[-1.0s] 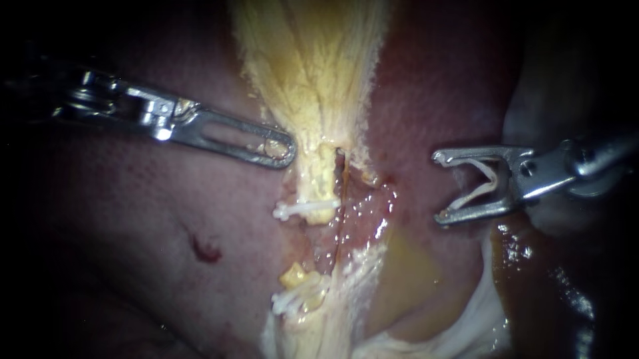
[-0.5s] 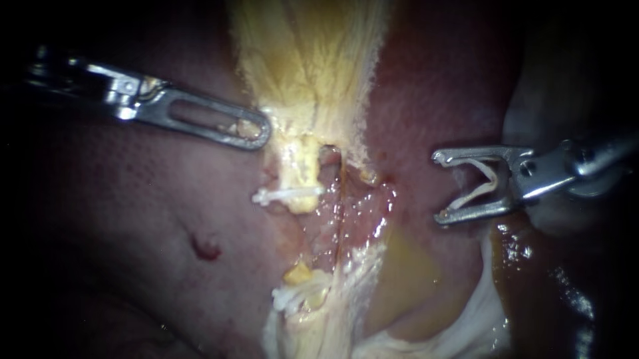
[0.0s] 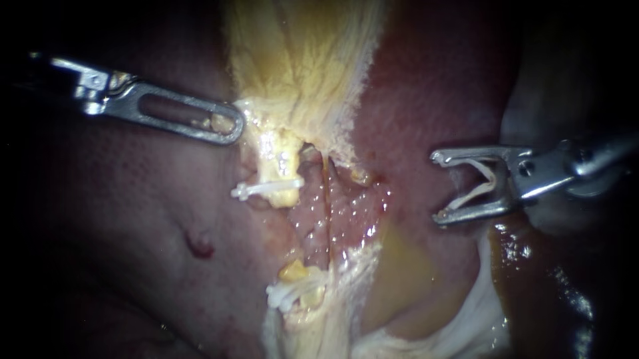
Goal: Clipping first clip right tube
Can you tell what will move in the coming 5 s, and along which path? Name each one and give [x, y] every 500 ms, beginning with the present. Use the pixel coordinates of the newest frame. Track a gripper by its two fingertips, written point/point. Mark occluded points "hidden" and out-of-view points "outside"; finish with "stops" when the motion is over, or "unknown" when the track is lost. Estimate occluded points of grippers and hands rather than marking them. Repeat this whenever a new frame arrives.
white surgical clip: [471, 184] [432, 211] [397, 226] [362, 241] [341, 254] [338, 263] [337, 269] [334, 283] [332, 287] [332, 282] [331, 277]
right gripper: [433, 157]/[436, 219] [395, 184]/[397, 247] [363, 202]/[363, 260] [330, 219]/[328, 272] [308, 235]/[310, 286] [302, 246]/[307, 296] [300, 253]/[306, 304] [296, 266]/[303, 319] [293, 270]/[302, 324] [294, 270]/[302, 314] [295, 272]/[299, 297]

